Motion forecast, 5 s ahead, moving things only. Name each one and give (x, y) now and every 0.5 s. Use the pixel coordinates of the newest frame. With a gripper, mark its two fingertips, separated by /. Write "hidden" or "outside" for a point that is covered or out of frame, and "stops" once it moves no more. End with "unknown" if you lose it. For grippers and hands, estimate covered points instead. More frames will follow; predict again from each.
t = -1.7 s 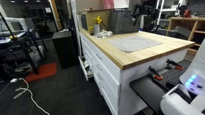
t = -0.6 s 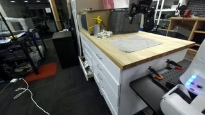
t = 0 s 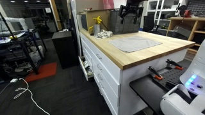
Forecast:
gripper: (134, 24)/(122, 23) (128, 21)/(118, 21) (122, 22)/(112, 24) (116, 25)/(107, 27) (114, 28)/(105, 30) (113, 29)/(104, 32) (113, 30)/(104, 32) (111, 32)/(102, 34) (109, 34)/(101, 36) (110, 35)/(102, 37) (110, 38)/(102, 40)

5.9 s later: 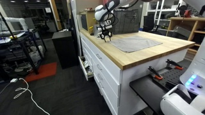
grey towel: (134, 43) (134, 43) (132, 44) (129, 44) (126, 44) (126, 44) (127, 44) (127, 45) (128, 45) (130, 45) (131, 45)
gripper: (111, 41)/(106, 42) (108, 42)/(107, 42) (108, 42)/(108, 42) (102, 38)/(102, 38) (98, 35)/(98, 35) (100, 35)/(100, 35) (103, 37)/(103, 37) (106, 40)/(106, 40) (113, 43)/(113, 43) (122, 43)/(122, 43) (130, 43)/(130, 43)

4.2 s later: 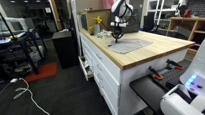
grey towel: (129, 45) (130, 45) (131, 45) (132, 44) (133, 44) (134, 44) (134, 43) stops
gripper: (116, 43)/(116, 43) (126, 44)/(125, 44) (132, 41)/(132, 41) (134, 32)/(134, 32) (137, 31)/(136, 30) (141, 31)/(141, 31) (142, 32)/(142, 32) (142, 32)/(142, 32) (144, 31)/(144, 31) stops

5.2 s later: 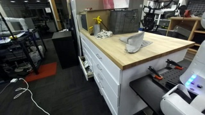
gripper: (145, 31)/(145, 31) (145, 31)/(145, 31) (147, 33)/(147, 33) (148, 36)/(148, 36) (155, 41)/(154, 41) (156, 41)/(153, 39) (158, 33)/(149, 30) (149, 25)/(141, 22) (146, 21)/(138, 17) (146, 21)/(138, 18) (144, 20)/(136, 17)

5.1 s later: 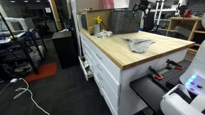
gripper: (142, 19)/(134, 16) (136, 17)/(128, 16) (132, 19)/(125, 20) (130, 24)/(123, 26) (131, 30)/(124, 31) (132, 31)/(125, 32) (132, 32)/(125, 33) (129, 33)/(125, 33) (125, 34)/(124, 34) (125, 36)/(124, 36) (124, 38)/(124, 38)

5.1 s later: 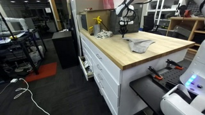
gripper: (123, 38)/(123, 38) (122, 36)/(122, 36) (125, 37)/(125, 37) (123, 38)/(123, 38) (120, 37)/(120, 37) (118, 36)/(118, 36) (122, 37)/(122, 37) (127, 33)/(127, 33) (128, 32)/(128, 32) (126, 37)/(126, 37) (125, 39)/(125, 39)

